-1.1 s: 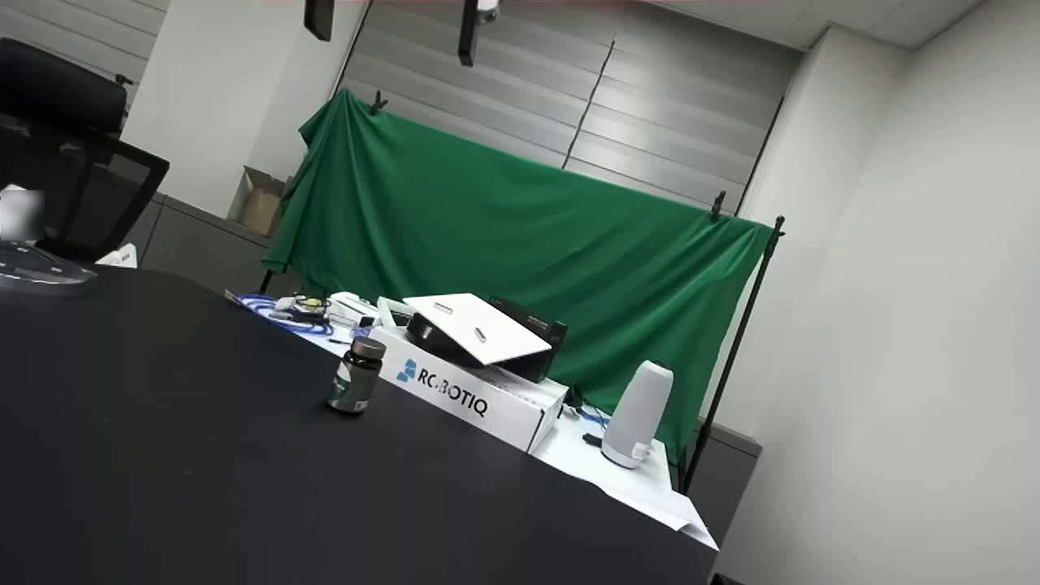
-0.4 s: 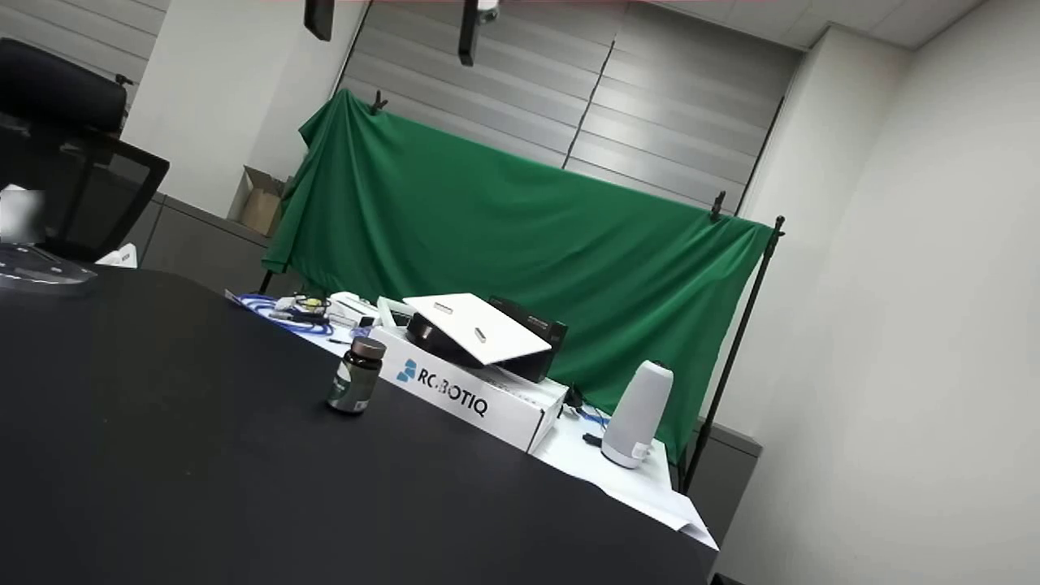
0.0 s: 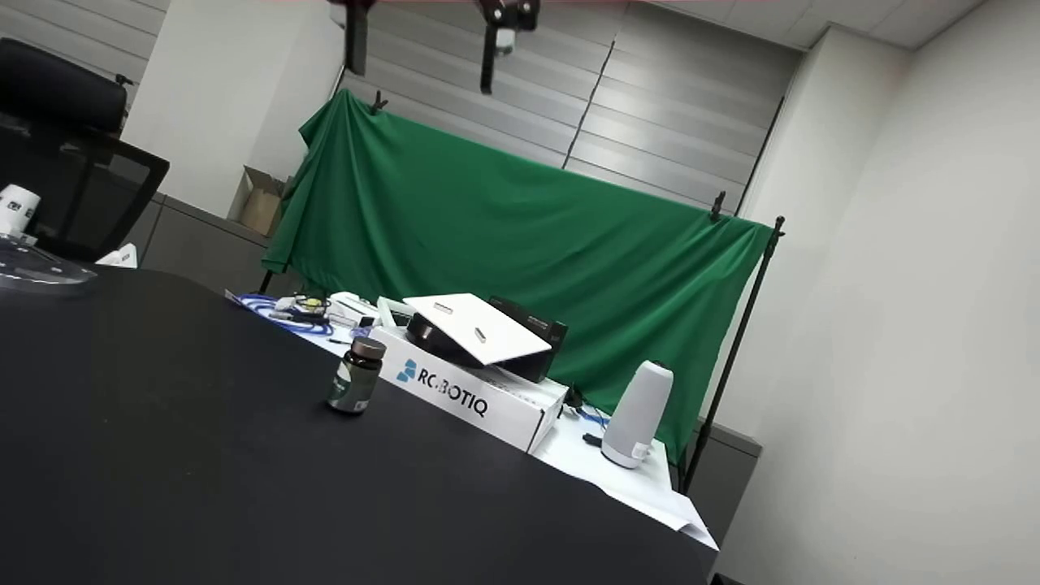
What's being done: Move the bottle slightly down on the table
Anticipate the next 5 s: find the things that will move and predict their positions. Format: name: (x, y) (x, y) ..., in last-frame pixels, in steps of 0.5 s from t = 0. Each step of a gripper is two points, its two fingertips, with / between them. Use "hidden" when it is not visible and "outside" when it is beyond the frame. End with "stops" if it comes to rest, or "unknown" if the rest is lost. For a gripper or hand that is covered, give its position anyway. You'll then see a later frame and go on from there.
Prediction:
gripper: (485, 90)/(365, 74) (479, 210)/(399, 195) (472, 244)/(413, 228) (443, 258)/(391, 240) (414, 278)/(362, 260) (420, 304)/(367, 288) (416, 314)/(363, 299) (414, 316)/(362, 301) (405, 331)/(354, 317) (402, 349)/(351, 335) (382, 362)/(348, 351)

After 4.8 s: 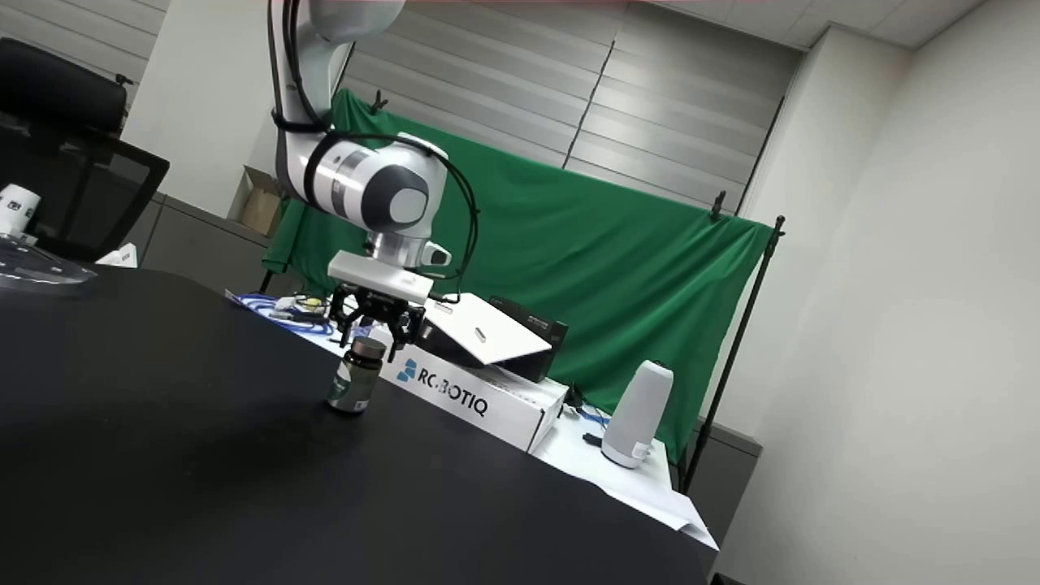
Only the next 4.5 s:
small brown supplement bottle: (356, 375) (357, 371) (356, 356) (303, 354) (250, 351) (208, 358) (208, 399) (203, 424) stops
gripper: (391, 360)/(346, 347) (381, 358)/(349, 347) (381, 341)/(348, 331) (365, 316)/(326, 305) (293, 303)/(241, 288) (250, 331)/(189, 314) (253, 375)/(194, 357) (250, 400)/(192, 381) (278, 387)/(189, 361) (316, 325)/(227, 303)

